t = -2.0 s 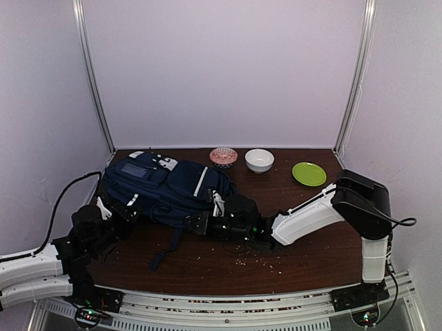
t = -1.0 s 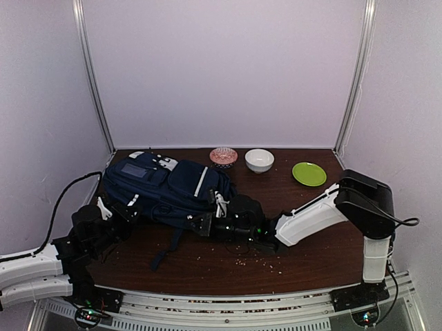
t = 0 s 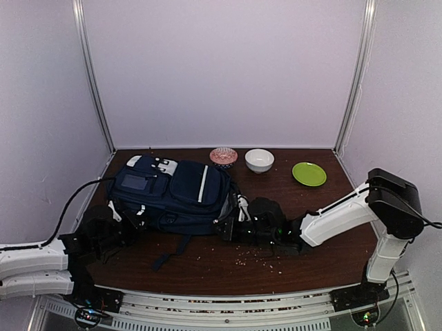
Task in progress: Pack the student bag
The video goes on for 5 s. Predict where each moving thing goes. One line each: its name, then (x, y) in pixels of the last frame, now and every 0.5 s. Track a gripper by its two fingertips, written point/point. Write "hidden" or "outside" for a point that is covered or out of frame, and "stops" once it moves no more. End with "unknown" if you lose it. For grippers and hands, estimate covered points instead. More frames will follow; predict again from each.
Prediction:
navy blue backpack: (173, 195) (182, 193) (179, 193) (179, 194) (178, 194) (178, 194) (178, 193) (177, 193) (175, 196) stops
left gripper: (146, 219)/(147, 222) (153, 211)/(154, 216) (155, 208)/(158, 215) (174, 212)/(175, 220) (189, 216)/(186, 228) (188, 223)/(185, 232) (183, 221)/(182, 226) (177, 221)/(176, 225) (167, 226)/(166, 230) (160, 228)/(159, 232) (160, 224)/(159, 229)
right gripper: (214, 222)/(214, 226) (214, 224)/(214, 228) (206, 224)/(206, 228) (203, 226)/(203, 230) (203, 226)/(203, 231) (203, 227)/(203, 231) (204, 228)/(204, 232) (208, 229)/(208, 234) (213, 234)/(214, 240) (211, 237)/(212, 244) (196, 234)/(197, 242)

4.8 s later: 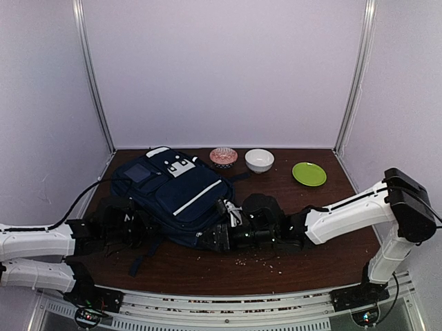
right gripper: (198, 234)/(199, 242) (193, 234)/(193, 241) (198, 229)/(198, 234) (212, 221)/(212, 224) (195, 216)/(196, 223) (187, 228)/(191, 233) (182, 233)/(187, 238) (188, 230)/(191, 236) (206, 227)/(208, 234) (200, 230)/(202, 238) (201, 231)/(202, 238)

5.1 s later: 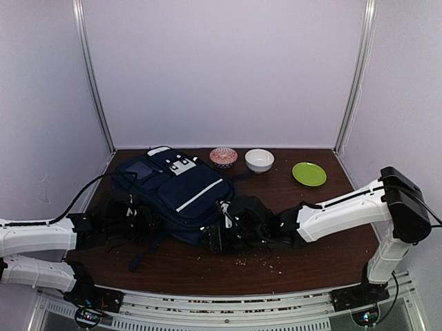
left gripper: (162, 221)/(161, 225) (162, 221)/(161, 225) (162, 221)/(161, 225) (163, 220)/(162, 224) (165, 221)/(164, 225) (163, 217)/(162, 221) (154, 207)/(154, 212) (147, 215)/(149, 222) (160, 217)/(158, 226) (171, 220)/(170, 226) (168, 222)/(167, 226)
right gripper: (201, 231)/(202, 239) (200, 230)/(201, 237) (201, 230)/(201, 235) (211, 228)/(211, 232) (227, 224)/(227, 228) (222, 223)/(222, 228) (201, 226)/(201, 231) (188, 229)/(188, 233) (187, 230)/(187, 234) (187, 230)/(187, 234) (195, 231)/(195, 235)

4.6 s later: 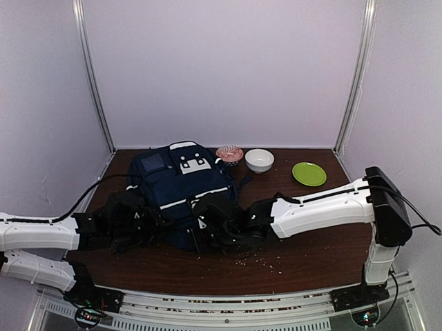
left gripper: (173, 221)/(172, 226) (166, 222)/(165, 226) (159, 223)/(159, 227) (146, 228)/(146, 233) (141, 229)/(141, 234) (140, 229)/(140, 234) (140, 229)/(140, 234) (140, 229)/(140, 234) (140, 229)/(140, 234) (140, 227)/(140, 231) (141, 219)/(141, 224)
right gripper: (187, 230)/(187, 234) (197, 231)/(197, 235) (206, 232)/(207, 236) (205, 233)/(206, 238) (202, 235)/(205, 242) (197, 229)/(201, 235) (196, 228)/(199, 234) (198, 230)/(199, 234) (205, 230)/(205, 233) (222, 227)/(222, 231) (210, 229)/(210, 234)

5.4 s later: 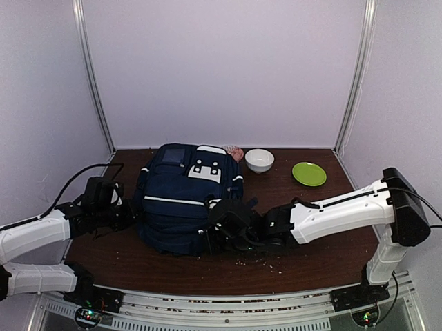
navy blue backpack: (189, 199) (186, 199) (185, 199) (185, 199) (185, 199) (185, 198) (183, 197) (183, 195) stops
left gripper: (142, 212)/(142, 217) (129, 212)/(129, 219) (152, 226)/(150, 234) (163, 223)/(160, 232) (168, 226)/(166, 230) (161, 226)/(161, 230) (151, 227)/(150, 231) (148, 220)/(147, 224) (145, 213)/(144, 217) (142, 208)/(142, 212) (142, 209)/(142, 213)
right gripper: (200, 232)/(200, 236) (182, 233)/(182, 237) (180, 233)/(180, 237) (180, 233)/(180, 237) (181, 234)/(181, 238) (190, 234)/(191, 239) (201, 236)/(202, 241) (207, 228)/(208, 232) (213, 219)/(214, 224) (213, 215)/(213, 220) (210, 216)/(210, 222)

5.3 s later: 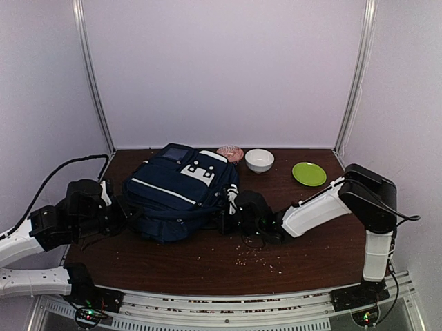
navy blue backpack: (181, 192) (181, 192) (182, 194) (183, 196) (184, 195) (185, 190) (186, 185) stops
left gripper: (142, 209)/(142, 213) (142, 209)/(142, 213) (144, 210)/(144, 214) (147, 212)/(146, 216) (149, 209)/(148, 213) (150, 198)/(149, 203) (151, 187)/(150, 191) stops
right gripper: (210, 217)/(210, 222) (213, 217)/(213, 222) (215, 222)/(215, 226) (216, 225)/(217, 229) (217, 225)/(218, 229) (218, 220)/(218, 226) (218, 213)/(217, 220) (213, 214)/(212, 222) stops

